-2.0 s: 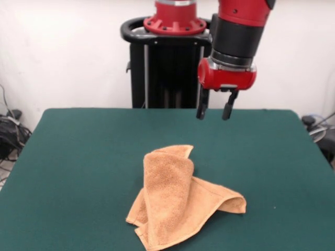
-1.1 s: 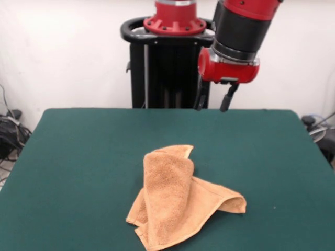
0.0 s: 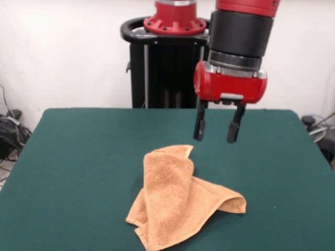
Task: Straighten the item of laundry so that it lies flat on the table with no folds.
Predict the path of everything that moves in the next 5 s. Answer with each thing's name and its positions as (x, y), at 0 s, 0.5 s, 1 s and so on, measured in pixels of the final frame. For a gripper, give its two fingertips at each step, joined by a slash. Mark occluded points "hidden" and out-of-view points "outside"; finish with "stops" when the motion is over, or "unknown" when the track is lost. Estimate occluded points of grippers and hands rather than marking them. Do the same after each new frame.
gripper: (228, 139)/(206, 138) (240, 162)/(217, 161) (242, 177)/(220, 177) (246, 189)/(224, 189) (250, 208)/(227, 207) (243, 216)/(222, 215) (251, 219)/(230, 219) (260, 220)/(239, 220) (264, 212)/(244, 212) (266, 207)/(247, 208) (257, 204)/(239, 204)

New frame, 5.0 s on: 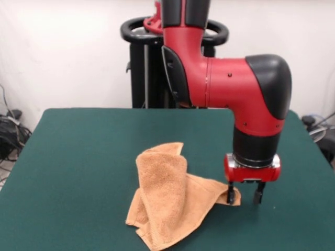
orange towel: (174, 196) (172, 194) (171, 194) (171, 194) (171, 194) (171, 194) (170, 190) (170, 179) (191, 173) (217, 150) (214, 125)
gripper: (257, 204)/(239, 204) (243, 195)/(225, 195) (234, 193)/(217, 193) (235, 194)/(217, 193) (224, 194)/(224, 194) (224, 193)/(224, 193) (220, 172)/(220, 172) (211, 146)/(211, 146) (210, 111)/(210, 111) (221, 70)/(221, 70) (216, 11)/(216, 11)

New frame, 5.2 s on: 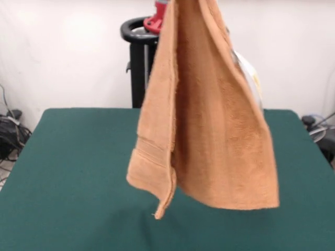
orange towel: (204, 115) (132, 119) (39, 153) (12, 183) (32, 177) (76, 173) (119, 185) (134, 192) (140, 197) (160, 199) (177, 199)
gripper: outside outside (6, 5)/(6, 5) outside outside (59, 69)/(59, 69) (127, 97)/(127, 97) (162, 109)/(162, 109) (160, 113)/(160, 113) (187, 122)/(187, 122) (216, 126)/(216, 126)

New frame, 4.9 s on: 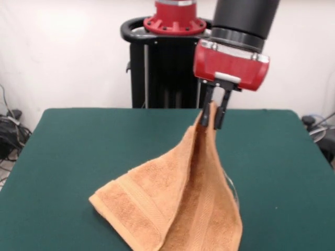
orange towel: (175, 200) (183, 197) (193, 191) (191, 187) (191, 184) (193, 183) (191, 187) stops
gripper: (209, 126)/(209, 126) (231, 127)/(231, 127) (245, 122)/(245, 122) (242, 117)/(242, 117) (236, 118)/(236, 118) (238, 119)/(238, 119) (250, 124)/(233, 119) (251, 127)/(234, 122) (235, 126)/(217, 121) (229, 143)/(210, 138) (223, 168)/(203, 162)

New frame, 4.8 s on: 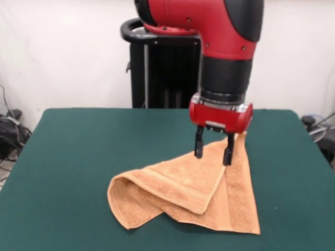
gripper: (224, 163)/(204, 158) (225, 173)/(205, 167) (219, 180)/(201, 175) (216, 186)/(199, 181) (218, 191)/(201, 187) stops

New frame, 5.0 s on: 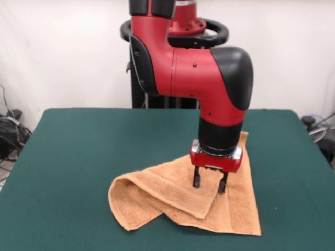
orange towel: (192, 189) (192, 188) (191, 187) (191, 187) (191, 187) (188, 185) (182, 176) (173, 170) (171, 169) (174, 169) (175, 166)
gripper: (220, 191)/(202, 187) (218, 190)/(201, 187) (211, 187)/(194, 183) (193, 181)/(192, 180) (190, 181)/(190, 181) (181, 172)/(181, 172) (163, 141)/(163, 141) (145, 121)/(145, 121) (148, 121)/(148, 121) (163, 122)/(163, 122) (168, 110)/(168, 110)

